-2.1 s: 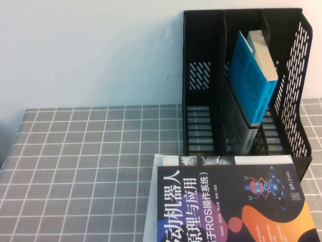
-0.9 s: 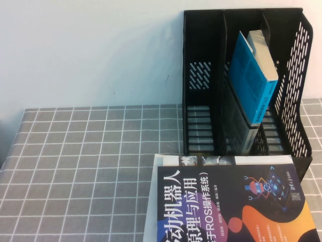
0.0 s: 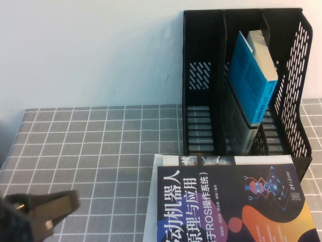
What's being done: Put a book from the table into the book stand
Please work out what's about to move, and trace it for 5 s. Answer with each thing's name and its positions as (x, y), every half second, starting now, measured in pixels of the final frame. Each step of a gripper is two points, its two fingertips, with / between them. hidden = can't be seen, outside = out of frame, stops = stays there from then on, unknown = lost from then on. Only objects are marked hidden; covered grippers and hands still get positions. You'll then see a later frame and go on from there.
dark robotics book with orange and purple cover art: (232, 215) (231, 215) (215, 216) (199, 216) (199, 216) (199, 216) (188, 216) (172, 217) (172, 217) (171, 218) (170, 208)
robot's left gripper: (65, 174)/(65, 174) (100, 153)/(100, 153) (102, 151)/(110, 140) (113, 184)/(131, 164) (125, 198)/(140, 177) (127, 199)/(141, 177) (128, 193)/(141, 172) (118, 197)/(128, 182) (109, 190)/(118, 175) (109, 195)/(118, 181) (118, 191)/(120, 187)
robot's right gripper: outside (303, 193)/(303, 193) (273, 191)/(273, 191) (271, 192)/(271, 192) (254, 199)/(254, 199) (278, 168)/(278, 168) (259, 209)/(259, 209) (249, 207)/(249, 207) (248, 207)/(248, 207) (247, 204)/(247, 204) (247, 204)/(247, 204)

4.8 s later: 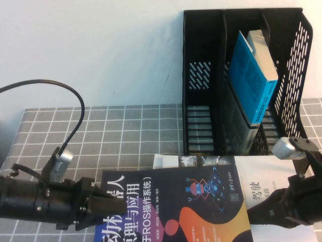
dark robotics book with orange and purple cover art: (171, 218) (169, 194) (155, 97) (164, 101) (173, 105) (180, 108) (182, 106) (183, 104) (195, 97) (201, 93) (200, 93)
robot's left gripper: (116, 194)/(121, 189) (115, 158)/(117, 155) (112, 41)/(117, 36) (145, 20)/(151, 17) (157, 30)/(163, 27) (153, 1)/outside outside outside outside outside outside
robot's right gripper: (247, 204)/(247, 204) (274, 180)/(274, 180) (295, 171)/(295, 171) (298, 173)/(298, 173) (298, 171)/(298, 171) (298, 171)/(298, 171) (217, 176)/(217, 176) (124, 143)/(124, 143) (167, 73)/(167, 73) (164, 96)/(164, 96) (296, 152)/(296, 152)

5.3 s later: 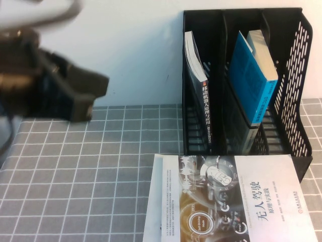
robot's left gripper: (82, 55)/(82, 55) (63, 122)/(63, 122) (52, 120)/(52, 120) (57, 131)/(57, 131) outside outside outside outside stops

